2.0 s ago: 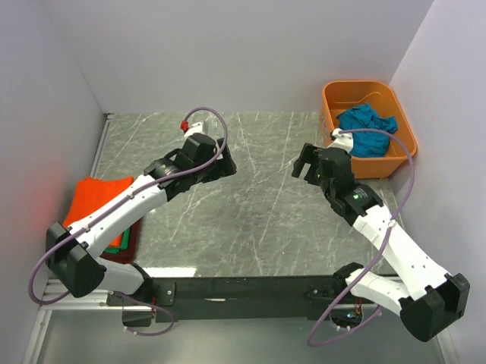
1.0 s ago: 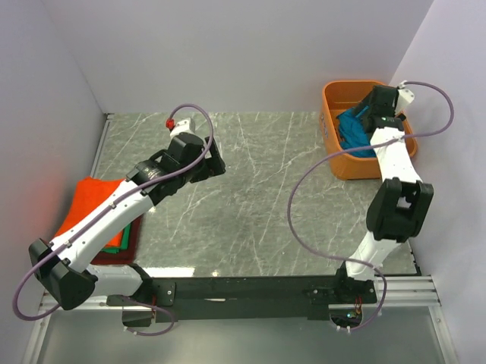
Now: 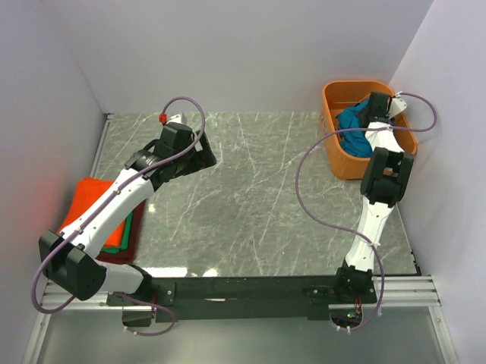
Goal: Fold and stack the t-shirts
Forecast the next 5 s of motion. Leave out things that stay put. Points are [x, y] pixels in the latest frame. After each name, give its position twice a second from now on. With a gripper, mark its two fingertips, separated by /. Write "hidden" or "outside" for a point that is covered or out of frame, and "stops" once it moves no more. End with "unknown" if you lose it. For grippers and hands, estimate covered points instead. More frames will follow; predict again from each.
teal t-shirt: [366, 131] [365, 131] [365, 128] [366, 116] [372, 87] [374, 55] [316, 74] [253, 102] [247, 152] [252, 178] [251, 184]
robot's left gripper: [190, 168]/[214, 159] [191, 168]/[216, 160] [192, 168]/[217, 160] [193, 170]/[218, 162] [193, 169]/[217, 160] [192, 170]/[216, 161] [183, 168]/[208, 157] [171, 168]/[194, 153] [169, 173]/[191, 157] [189, 200]/[210, 186] [193, 202]/[214, 189]
robot's right gripper: [362, 117]/[370, 127] [364, 123]/[364, 123] [367, 119]/[367, 119] [372, 98]/[372, 98] [393, 57]/[393, 57] outside [334, 4]/[334, 4] [247, 65]/[247, 65] [248, 111]/[259, 112] [257, 189]/[271, 189] [248, 205]/[259, 204]

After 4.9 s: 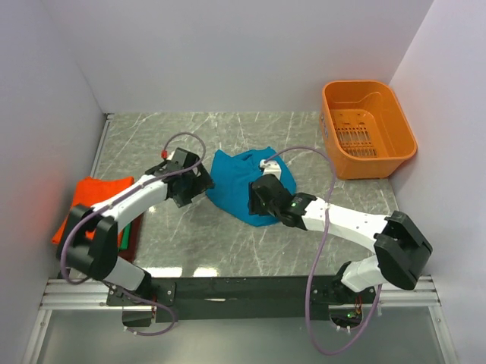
teal t-shirt: [251, 184] [251, 184] [251, 184] [251, 182] [251, 180] [250, 180] [245, 180] [234, 180] [227, 180] [199, 154] [196, 134]
robot's left gripper: [192, 200]/[212, 187] [201, 202]/[217, 192] [211, 191]/[211, 191] [207, 166]/[207, 166] [205, 169]/[205, 169] [205, 168]/[205, 168] [200, 160]/[200, 160] [192, 152]/[192, 152] [185, 153]/[185, 153] [143, 101]/[143, 101] [148, 90]/[148, 90]
robot's right gripper: [249, 205]/[261, 203] [243, 222]/[253, 219] [251, 224]/[254, 223] [244, 203]/[252, 201] [235, 215]/[250, 209] [240, 204]/[249, 202] [247, 189]/[247, 189] [214, 207]/[233, 198] [228, 186]/[228, 186] [225, 114]/[225, 114] [243, 69]/[243, 69]

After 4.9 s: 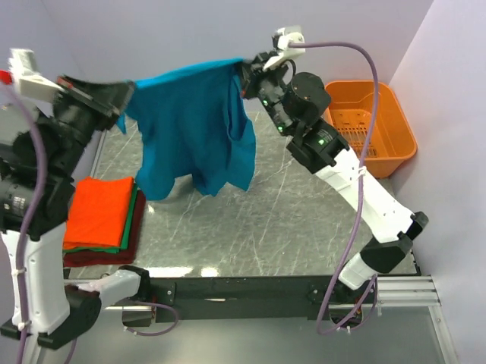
teal t-shirt: [192, 126] [220, 182] [237, 196] [238, 196] [234, 196] [230, 196] [234, 200] [240, 204] stops
robot's left gripper: [133, 80]/[133, 80] [275, 202]/[275, 201] [249, 194]/[267, 186] [182, 202]/[198, 186] [172, 202]/[186, 185] [169, 201]/[183, 183] [171, 202]/[184, 186] [177, 219]/[186, 209] [176, 214]/[182, 205] [174, 220]/[179, 213] [175, 215]/[176, 214]
robot's right gripper: [238, 59]/[238, 59] [280, 142]/[299, 147] [289, 196]/[305, 202] [270, 231]/[284, 234] [248, 226]/[262, 226] [262, 230]/[262, 230] [295, 216]/[295, 216] [297, 229]/[300, 230] [292, 229]/[295, 229] stops

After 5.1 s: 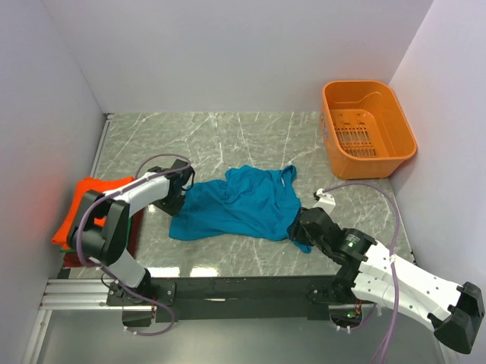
teal t-shirt: [241, 206] [240, 206] [238, 206] [236, 206] [236, 206] [236, 206] [236, 206] [236, 206] [236, 206] [236, 204] [243, 182]
robot's left gripper: [174, 214]/[175, 213] [166, 206]/[166, 206] [154, 207]/[154, 207] [142, 193]/[142, 193] [146, 190]/[146, 190] [147, 190]/[147, 190] [147, 190]/[147, 190] [147, 189]/[147, 189] [147, 189]/[147, 189] [145, 187]/[145, 187] [123, 147]/[123, 147]
robot's right gripper: [288, 229]/[298, 231] [290, 228]/[304, 234] [292, 226]/[305, 233] [296, 233]/[308, 242] [294, 239]/[306, 244] [291, 235]/[298, 236] [286, 239]/[296, 239] [287, 239]/[296, 240] [291, 241]/[298, 241] [297, 224]/[297, 224] [334, 162]/[334, 162]

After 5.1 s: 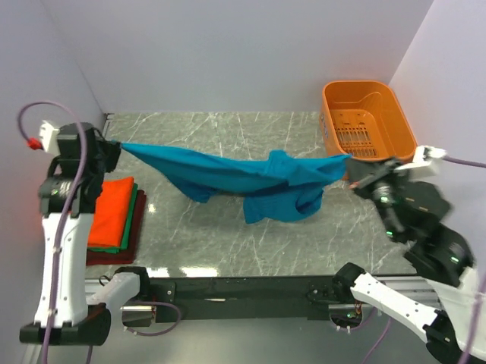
teal t-shirt: [245, 179] [246, 169] [231, 120] [223, 88] [239, 149] [239, 162] stops
robot's left gripper: [117, 143]/[117, 143] [86, 113]/[86, 113] [133, 74]/[133, 74] [108, 63]/[108, 63] [156, 173]/[156, 173] [153, 206]/[158, 192] [148, 222]/[157, 202] [155, 222]/[159, 215] [157, 215]/[157, 215] [157, 211]/[157, 211] [161, 206]/[161, 206]
robot's right gripper: [345, 156]/[345, 156] [387, 129]/[387, 129] [310, 55]/[310, 55] [317, 49]/[317, 49] [309, 153]/[309, 153] [312, 179]/[323, 187] [302, 194]/[315, 201] [303, 196]/[315, 203] [301, 199]/[316, 207] [308, 208]/[321, 217] [309, 211]/[318, 218]

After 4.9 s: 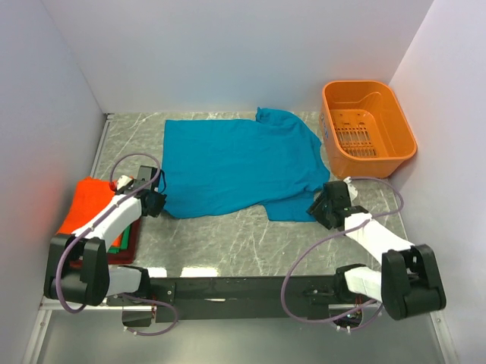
teal t-shirt: [241, 165] [241, 165] [244, 169] [246, 179] [245, 174] [246, 169] stops
robot's left gripper: [161, 207]/[161, 207] [159, 204]/[159, 204] [153, 208]/[153, 208] [148, 212]/[148, 212] [157, 188]/[157, 188] [163, 180]/[163, 180] [164, 172]/[164, 172] [164, 172]/[164, 172] [163, 170]/[163, 170] [163, 171]/[163, 171] [159, 175]/[167, 158]
robot's right gripper: [309, 212]/[319, 219] [312, 218]/[312, 218] [318, 224]/[318, 224] [319, 232]/[319, 232] [309, 196]/[309, 196] [311, 180]/[311, 180] [319, 178]/[319, 178] [321, 180]/[321, 180] [321, 181]/[321, 181] [321, 183]/[321, 183] [314, 179]/[322, 186]

